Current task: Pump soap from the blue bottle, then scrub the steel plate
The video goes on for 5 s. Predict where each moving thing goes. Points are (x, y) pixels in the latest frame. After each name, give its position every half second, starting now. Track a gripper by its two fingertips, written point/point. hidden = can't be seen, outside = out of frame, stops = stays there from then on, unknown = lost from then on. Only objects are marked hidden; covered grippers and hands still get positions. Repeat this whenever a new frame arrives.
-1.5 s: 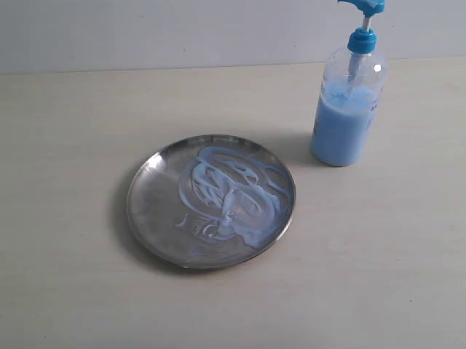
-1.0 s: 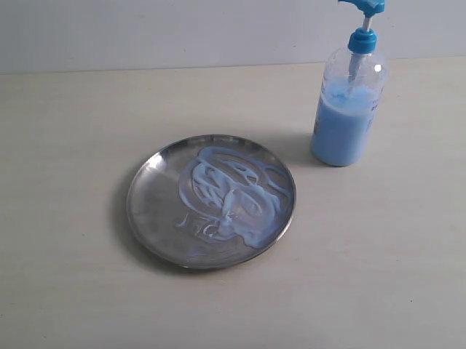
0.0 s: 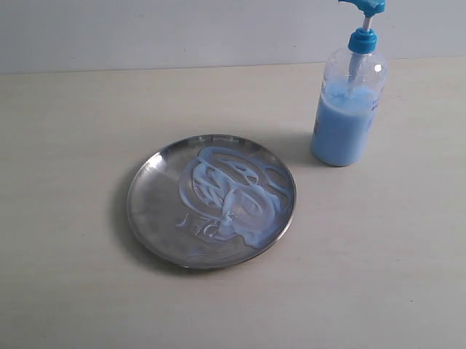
blue soap pump bottle: (349, 96) (349, 96) (349, 96) (349, 96) (349, 96) (349, 96) (349, 96) (344, 93) (339, 92) (332, 94) (336, 87)
robot's right gripper: outside outside outside outside (391, 132)/(435, 125) (354, 132)/(423, 129) (319, 120)/(382, 118) (307, 104)/(366, 100) (308, 99)/(360, 95) (301, 106)/(352, 91) (304, 102)/(356, 83)

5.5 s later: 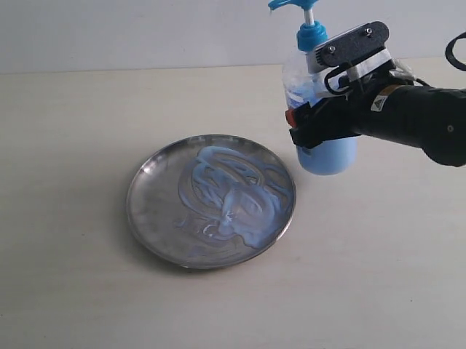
blue soap pump bottle: (319, 97) (321, 111) (324, 124) (330, 132) (321, 142) (314, 142) stops
robot's right gripper: (290, 115)/(341, 90) (304, 126)/(359, 99) (290, 143)/(344, 110) (299, 148)/(356, 118) (290, 161)/(343, 130) (282, 160)/(333, 128) (282, 161)/(333, 127) stops

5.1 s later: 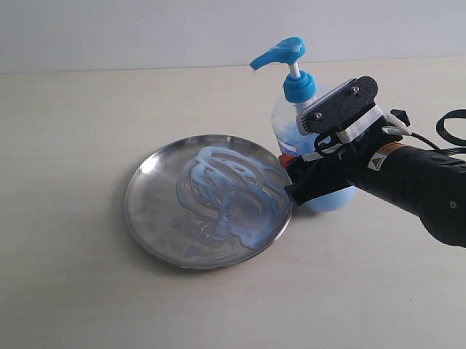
robot's left gripper: outside outside outside (212, 2)/(212, 2) outside (294, 17)/(295, 17) (296, 21)/(297, 21) (300, 31)/(300, 32) (300, 37)/(301, 37) (302, 40)/(303, 40) (305, 53)/(306, 53)

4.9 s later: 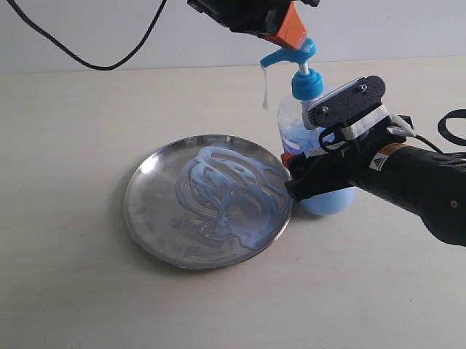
blue soap pump bottle: (317, 141) (317, 141) (317, 142) (319, 142) (319, 142) (315, 141) (318, 140) (326, 137) (332, 136) (346, 129) (351, 128)
robot's left gripper: (304, 52)/(305, 52) (303, 54)/(304, 54) (302, 66)/(303, 66) (306, 70)/(307, 70) (308, 68)/(308, 68) (285, 32)/(286, 32) outside outside outside outside outside
robot's right gripper: (281, 158)/(333, 128) (281, 158)/(334, 128) (281, 158)/(333, 128) (282, 157)/(335, 129) (282, 157)/(335, 129) (281, 159)/(333, 128) (283, 155)/(338, 131) (290, 151)/(348, 133) (293, 148)/(351, 135) (312, 137)/(371, 128) (313, 136)/(372, 127)

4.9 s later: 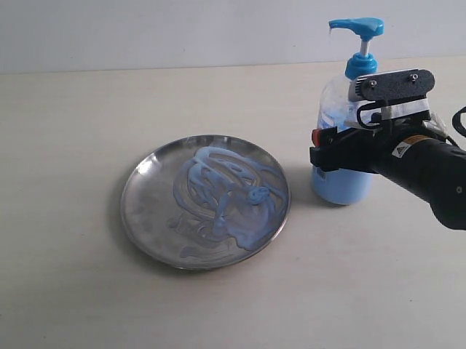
robot's left gripper: outside outside outside outside outside outside outside outside outside (226, 65)/(226, 65) (253, 148)/(254, 148)
robot's right gripper: (314, 136)/(372, 127) (318, 131)/(376, 121) (320, 130)/(378, 123) (320, 129)/(378, 123) (317, 130)/(374, 122) (315, 100)/(382, 91) (318, 108)/(387, 97) (333, 98)/(408, 87) (365, 112)/(419, 104) (431, 92)/(432, 92) (435, 96)/(436, 95)

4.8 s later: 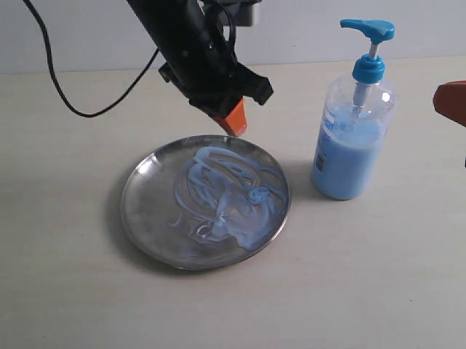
robot's left gripper: (242, 128)/(242, 128) (260, 164)/(261, 165) (263, 170)/(264, 170) (266, 176)/(266, 176) (266, 180)/(267, 180) (264, 188)/(265, 188) (257, 200)/(257, 200) (267, 210)/(267, 210) (274, 184)/(275, 184) (243, 195)/(243, 195) (267, 200)/(267, 200)

